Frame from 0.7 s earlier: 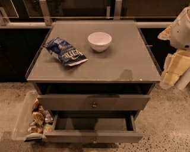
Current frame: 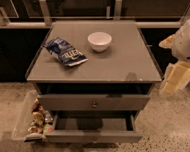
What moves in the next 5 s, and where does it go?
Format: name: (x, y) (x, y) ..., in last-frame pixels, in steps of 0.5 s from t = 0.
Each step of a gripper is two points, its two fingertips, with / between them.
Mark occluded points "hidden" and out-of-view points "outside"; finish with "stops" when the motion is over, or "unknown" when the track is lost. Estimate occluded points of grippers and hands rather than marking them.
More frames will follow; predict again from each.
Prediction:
robot gripper: (159, 45)/(164, 94) (151, 74)/(150, 117) (143, 104)/(136, 140) (140, 111)/(133, 144) (138, 118)/(129, 147) (134, 125)/(126, 149) (130, 130)/(124, 147) (126, 134)/(124, 143) (125, 137)/(125, 140) (125, 140)/(125, 143) (123, 141)/(123, 144)

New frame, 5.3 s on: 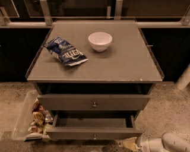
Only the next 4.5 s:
gray middle drawer with metal knob: (94, 123) (94, 119) (94, 117) (94, 112) stops
robot gripper: (122, 141)/(123, 144) (122, 137)/(122, 139) (121, 130)/(121, 132) (120, 125)/(121, 127) (119, 124)/(119, 126) (119, 123)/(120, 126) (124, 124)/(124, 126) (131, 126)/(132, 128) (144, 131)/(145, 134) (144, 131)/(145, 134)

